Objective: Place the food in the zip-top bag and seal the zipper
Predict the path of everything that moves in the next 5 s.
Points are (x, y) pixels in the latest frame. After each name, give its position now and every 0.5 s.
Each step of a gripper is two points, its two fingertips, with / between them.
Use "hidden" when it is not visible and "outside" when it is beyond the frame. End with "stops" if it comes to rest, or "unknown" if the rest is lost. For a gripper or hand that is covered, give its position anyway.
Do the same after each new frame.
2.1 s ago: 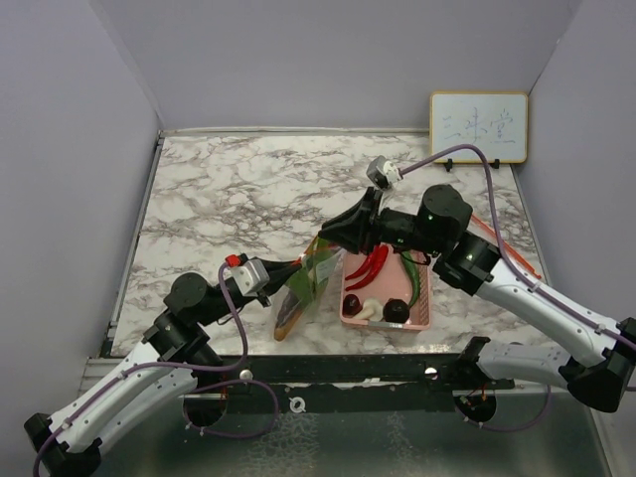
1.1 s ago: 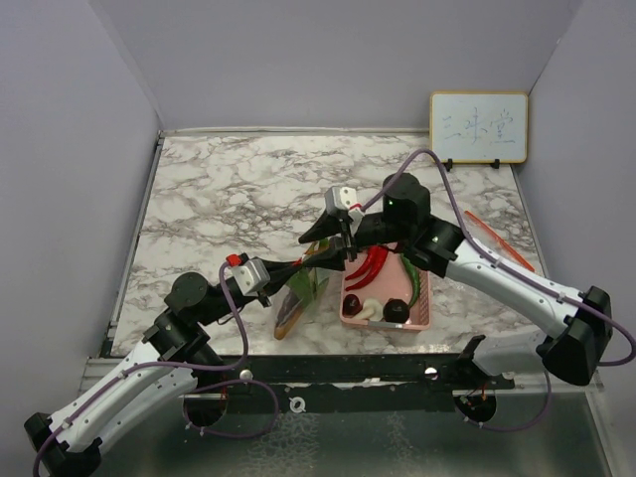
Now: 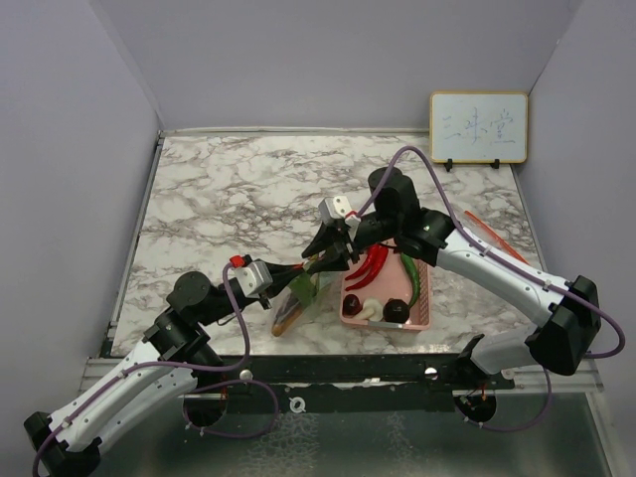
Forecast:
robot's left gripper: (303, 266)/(303, 267) (302, 266)/(303, 267) (290, 264)/(291, 265) (289, 263)/(289, 264) (292, 262)/(293, 262) stops
robot's right gripper: (306, 271)/(302, 258) (305, 267)/(304, 264) (312, 260)/(311, 257) (320, 244)/(322, 231) (325, 242)/(328, 236) (323, 254)/(327, 242) (327, 246)/(328, 243) (333, 240)/(334, 239) (335, 262)/(343, 253) (330, 249)/(338, 238) (323, 244)/(326, 239)

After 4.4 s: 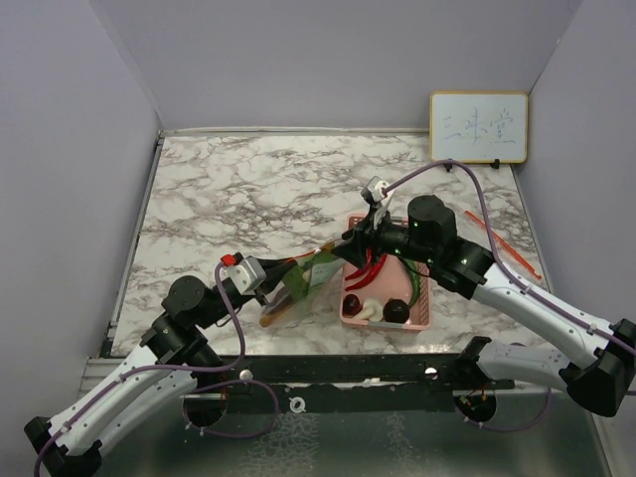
zip-top bag with green leaves and other food: (305, 282) (305, 283) (305, 283) (305, 282) (305, 281) (303, 283) (302, 284) (301, 285) (298, 282) (282, 269) (250, 246)
robot's left gripper: (296, 259)/(296, 260) (296, 259)/(296, 260) (296, 259)/(296, 260) (296, 260)/(297, 261) (296, 260)/(297, 261) (296, 260)/(296, 261) (295, 260)/(296, 261) (295, 260)/(296, 261) (292, 258)/(292, 259) (258, 240)/(259, 240) (234, 232)/(235, 232)
robot's right gripper: (332, 249)/(341, 236) (324, 244)/(328, 238) (321, 247)/(324, 244) (334, 243)/(335, 243) (343, 248)/(348, 245) (325, 246)/(332, 231) (309, 259)/(309, 249) (310, 263)/(310, 248) (312, 253)/(313, 250) (335, 242)/(336, 239) (333, 222)/(355, 199)

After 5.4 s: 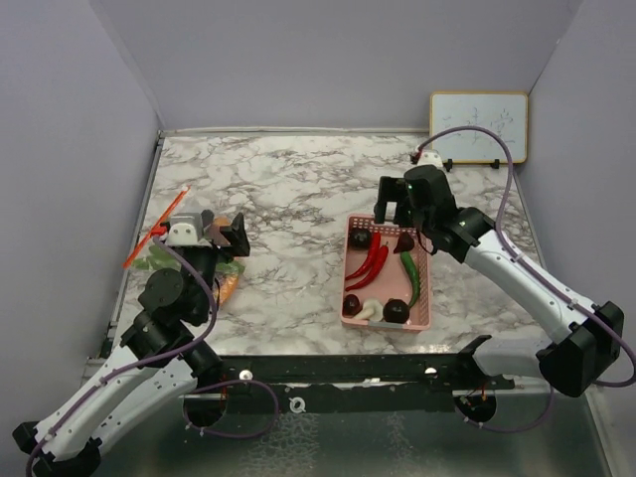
clear zip-top bag with orange zipper: (481, 268) (481, 268) (481, 268) (477, 214) (412, 198) (404, 254) (407, 256) (408, 256) (408, 256) (407, 250) (413, 256)
robot's left gripper: (198, 213)/(242, 213) (273, 220)/(307, 235) (285, 225)/(316, 243) (271, 218)/(304, 233) (274, 212)/(302, 219) (299, 194)/(308, 198) (355, 203)/(348, 206) (368, 209)/(353, 207) (367, 202)/(340, 191) (375, 196)/(337, 179) (391, 201)/(363, 183)
robot's right gripper: (377, 207)/(414, 209) (444, 231)/(476, 250) (442, 251)/(468, 267) (467, 216)/(468, 217) (420, 214)/(421, 213) (426, 266)/(426, 264) (429, 270)/(429, 267) (428, 270)/(427, 268) (429, 272)/(429, 269) (431, 275)/(431, 272) (432, 283)/(432, 280)

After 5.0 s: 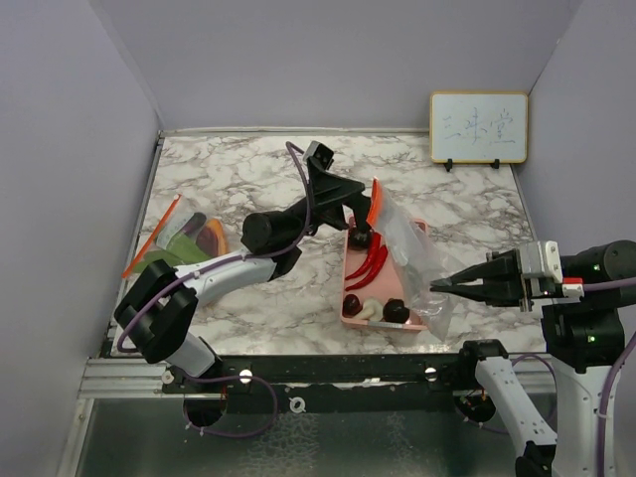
clear zip-top bag with orange zipper: (413, 256) (409, 261) (350, 210) (298, 210) (293, 232) (294, 237) (299, 239) (301, 244) (298, 254) stops
robot's left gripper: (391, 200)/(363, 182) (387, 206)/(386, 205) (344, 198)/(344, 198) (304, 212)/(304, 212) (301, 231)/(301, 231) (304, 229)/(304, 229) (304, 231)/(304, 231) (279, 246)/(280, 246) (263, 256)/(264, 256) (276, 247)/(277, 247) (281, 245)/(282, 246)
robot's right gripper: (432, 283)/(432, 280) (432, 286)/(432, 283) (426, 240)/(436, 208) (409, 207)/(417, 191) (330, 236)/(339, 225) (301, 249)/(312, 239) (310, 237)/(315, 234) (338, 226)/(340, 226) (326, 242)/(336, 239) (344, 234)/(374, 229) (360, 247)/(390, 245)

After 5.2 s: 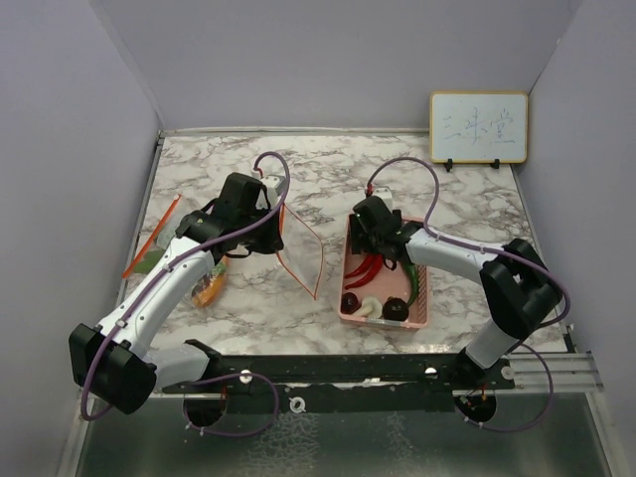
dark round fruit: hidden (357, 234) (346, 229) (303, 248) (306, 258) (298, 273) (298, 274) (298, 276) (297, 274) (296, 267) (287, 272)
bunch of red chili peppers: (369, 262) (369, 260) (369, 260) (369, 260) (369, 260) (369, 260) (367, 260) (364, 249) (342, 240) (308, 245) (316, 239)
robot's left gripper: (282, 245)/(283, 245) (283, 246)/(284, 246) (285, 246)/(286, 246) (289, 244)/(289, 245) (289, 243)/(290, 244) (289, 243)/(290, 244) (290, 246)/(290, 246) (290, 248)/(291, 249) (293, 247)/(294, 247) (300, 241)/(301, 241) (301, 245)/(301, 245)
robot's right gripper: (358, 243)/(385, 240) (349, 233)/(370, 230) (342, 217)/(363, 212) (289, 252)/(303, 239) (304, 235)/(332, 222) (349, 251)/(384, 254) (361, 260)/(391, 267) (370, 258)/(376, 259) (333, 230)/(340, 226) (300, 244)/(306, 238) (316, 237)/(325, 233)

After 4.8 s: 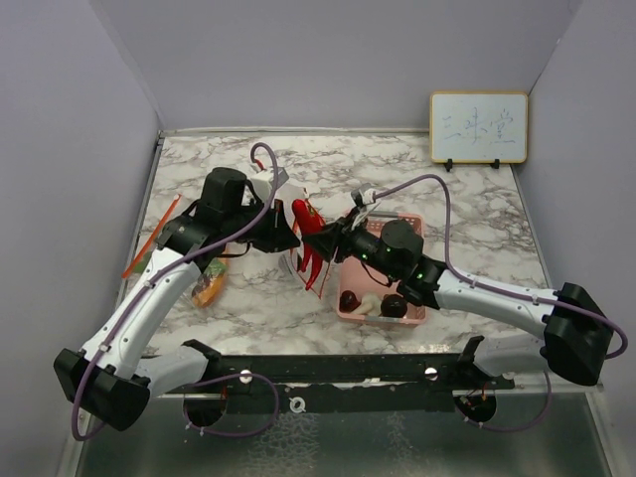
clear zip-top bag with orange zipper: (302, 241) (292, 258) (296, 266) (296, 266) (300, 261) (304, 256) (308, 250) (313, 247) (316, 245) (314, 247) (309, 241)
dark round fruit: (296, 262) (272, 288) (284, 297) (283, 297) (287, 289) (291, 282) (296, 274) (305, 275) (313, 275) (319, 268) (318, 264)
bunch of red chili peppers: (311, 241) (324, 238) (336, 243) (335, 248) (334, 249) (332, 250) (330, 251) (324, 257) (319, 262) (326, 260) (323, 257)
robot's left gripper: (300, 242)/(301, 242) (305, 243)/(305, 243) (308, 252)/(309, 252) (310, 251)/(311, 251) (313, 241)/(313, 241) (316, 241)/(317, 241) (318, 238)/(319, 238) (319, 237)/(319, 237) (311, 245)/(311, 245) (282, 263)/(283, 263) (286, 232)/(287, 232)
robot's right gripper: (306, 234)/(313, 229) (321, 237)/(330, 232) (333, 240)/(343, 236) (331, 243)/(341, 237) (316, 243)/(326, 236) (323, 246)/(335, 238) (315, 261)/(345, 237) (331, 254)/(351, 246) (349, 250)/(353, 250) (347, 244)/(360, 241) (356, 236)/(385, 229)

